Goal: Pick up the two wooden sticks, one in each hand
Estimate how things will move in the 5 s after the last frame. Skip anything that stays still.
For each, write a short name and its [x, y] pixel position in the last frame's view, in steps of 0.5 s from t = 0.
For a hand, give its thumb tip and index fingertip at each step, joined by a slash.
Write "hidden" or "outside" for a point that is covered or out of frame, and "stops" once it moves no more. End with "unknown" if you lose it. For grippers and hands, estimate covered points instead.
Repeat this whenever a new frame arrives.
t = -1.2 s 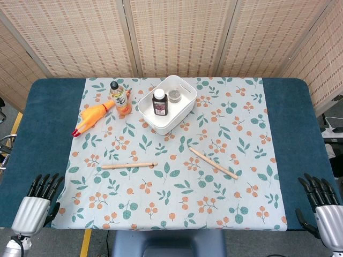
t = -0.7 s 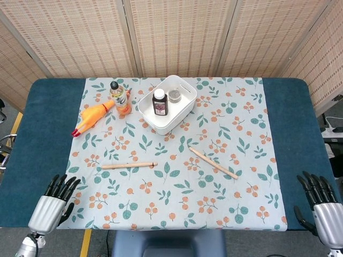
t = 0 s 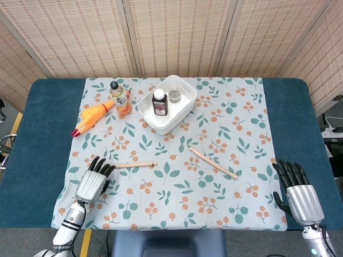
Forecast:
wooden stick: [130, 165] [130, 165] [128, 165] [129, 165] [127, 165] [123, 166] [119, 165] stops
wooden stick: [213, 163] [213, 163] [213, 163] [213, 163] [213, 163] [213, 163] [213, 163] [213, 164] [213, 165] [213, 168] [213, 171]
left robot hand: [108, 182]/[115, 167] [112, 175]/[117, 162] [116, 172]/[120, 161] [117, 171]/[121, 161] [114, 171]/[117, 163] [109, 172]/[112, 163] [106, 171]/[109, 163] stops
right robot hand: [275, 192]/[273, 164] [274, 190]/[272, 161] [278, 190]/[275, 161] [276, 189]/[273, 161] [263, 184]/[259, 159] [242, 178]/[237, 157] [228, 175]/[224, 159] [225, 174]/[222, 162] [223, 174]/[221, 163] [224, 174]/[222, 164] [225, 175]/[223, 165]

